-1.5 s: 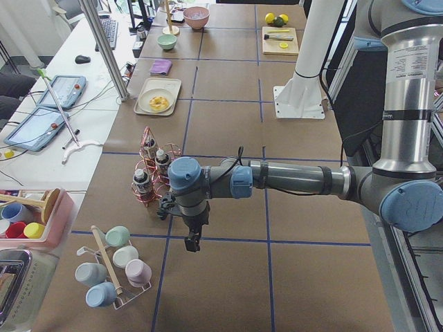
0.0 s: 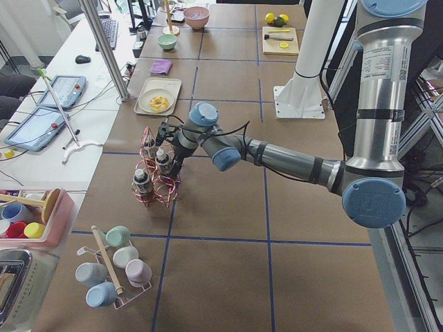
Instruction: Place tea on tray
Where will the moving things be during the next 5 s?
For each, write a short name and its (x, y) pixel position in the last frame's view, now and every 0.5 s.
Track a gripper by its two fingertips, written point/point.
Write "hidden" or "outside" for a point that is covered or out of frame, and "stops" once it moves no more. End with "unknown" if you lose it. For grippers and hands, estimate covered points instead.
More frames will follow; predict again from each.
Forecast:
robot's left gripper: (167, 170)/(172, 151) (164, 166)/(167, 149) (167, 164)/(170, 149) (167, 164)/(170, 150) (164, 162)/(167, 149) (158, 161)/(161, 147) (156, 163)/(159, 150) stops

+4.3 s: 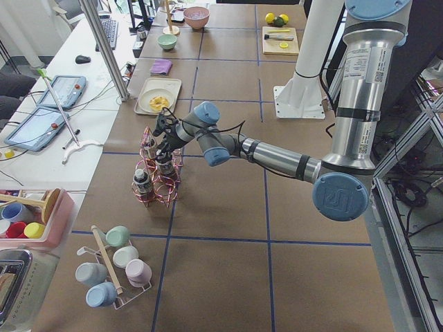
tea bottle with white cap: (165, 166) (165, 166) (164, 166) (163, 164) (162, 163) (161, 161) (160, 159) (160, 157) (166, 156) (173, 155) (180, 142)
robot's left gripper: (156, 160)/(158, 150) (156, 160)/(159, 150) (156, 160)/(158, 152) (156, 156)/(158, 150) (152, 155)/(154, 148) (147, 154)/(149, 147) (145, 151)/(148, 144) (146, 144)/(148, 138) (146, 140)/(148, 134) (159, 141)/(161, 135) (168, 134)/(169, 127)

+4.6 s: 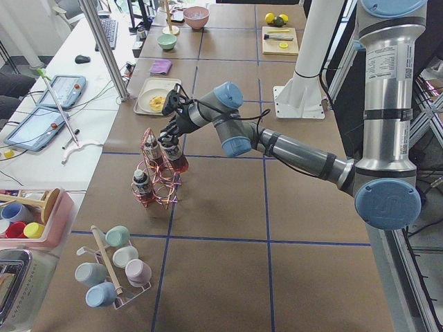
tea bottle with white cap: (174, 154) (181, 139) (188, 123) (194, 109) (195, 99) (197, 90) stops
robot's left gripper: (163, 141)/(165, 134) (168, 131)/(170, 124) (178, 106)/(179, 100) (187, 84)/(189, 79) (191, 73)/(191, 68) (193, 73)/(193, 69) (195, 75)/(195, 71) (196, 75)/(196, 68) (203, 65)/(205, 53) (204, 89)/(206, 76) (203, 125)/(206, 112)

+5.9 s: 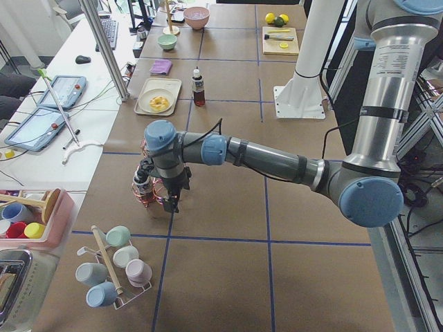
tea bottle with white cap: (198, 89) (198, 89) (198, 89) (198, 89) (198, 89) (198, 89) (197, 87) (195, 86) (194, 84) (185, 80) (173, 73)
robot's left gripper: (177, 219)/(187, 197) (196, 247)/(200, 221) stops
robot's right gripper: (219, 3)/outside (213, 11)/(211, 6) (207, 30)/(207, 26) (204, 49)/(206, 42) (196, 65)/(199, 57) (195, 76)/(197, 66) (196, 78)/(197, 70) (196, 77)/(197, 72) (193, 73)/(193, 69) (175, 58)/(176, 55) (164, 57)/(165, 54)

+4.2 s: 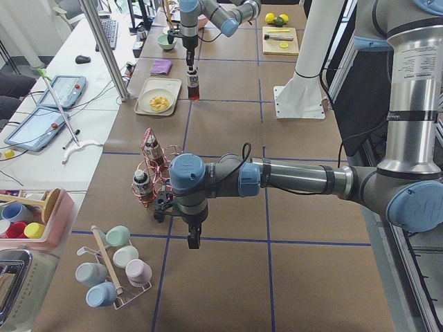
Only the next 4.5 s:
tea bottle with white cap: (193, 84) (180, 77) (168, 71) stops
robot's left gripper: (197, 244)/(199, 218) (197, 244)/(199, 218) (196, 243)/(199, 217) (196, 243)/(199, 218) (196, 244)/(199, 218) (197, 245)/(200, 219) (199, 249)/(201, 223) (202, 252)/(204, 226) (206, 253)/(207, 227) (206, 253)/(208, 227)
robot's right gripper: (187, 67)/(187, 64) (169, 57)/(170, 54) (164, 58)/(164, 54) (165, 60)/(166, 55) (159, 53)/(162, 44) (168, 33)/(169, 24) (192, 12)/(188, 5) (220, 6)/outside (226, 4)/outside (225, 2)/outside

